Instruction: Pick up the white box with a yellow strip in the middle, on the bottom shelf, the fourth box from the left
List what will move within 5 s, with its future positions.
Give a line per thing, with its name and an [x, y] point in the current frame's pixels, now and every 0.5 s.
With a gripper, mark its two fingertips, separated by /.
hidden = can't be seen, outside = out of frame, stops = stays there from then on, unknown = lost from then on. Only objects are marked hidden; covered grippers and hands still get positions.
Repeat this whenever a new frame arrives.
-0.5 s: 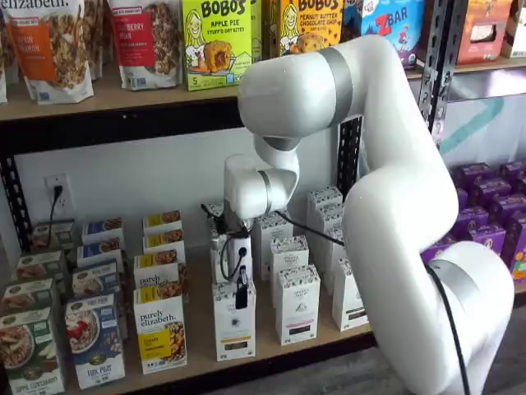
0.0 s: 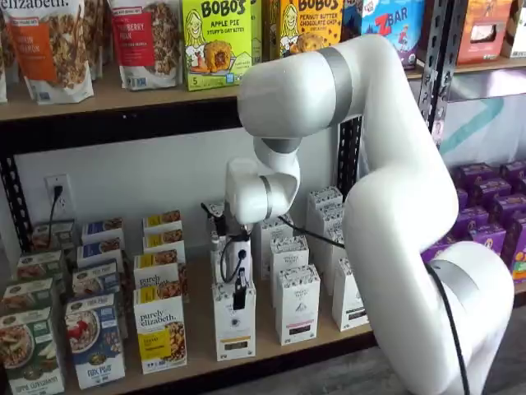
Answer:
white box with yellow strip: [235, 321] [235, 321] [235, 321] [235, 321] [235, 321] [235, 321] [235, 321] [235, 322] [236, 325] [237, 331] [240, 334]
gripper: [239, 305]/[232, 279] [242, 300]/[235, 275] [244, 297]/[237, 273] [241, 300]/[235, 276] [240, 307]/[233, 283] [238, 312]/[232, 287] [238, 311]/[233, 291] [237, 311]/[232, 292] [238, 309]/[234, 295] [239, 312]/[236, 299] [241, 320]/[237, 306]

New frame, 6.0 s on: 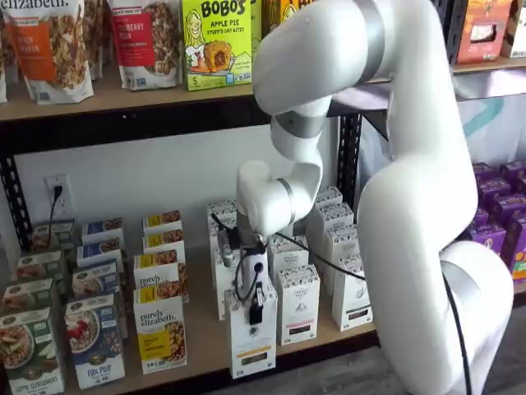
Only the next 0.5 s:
gripper: [256, 317]/[251, 301] [256, 306]/[251, 289]

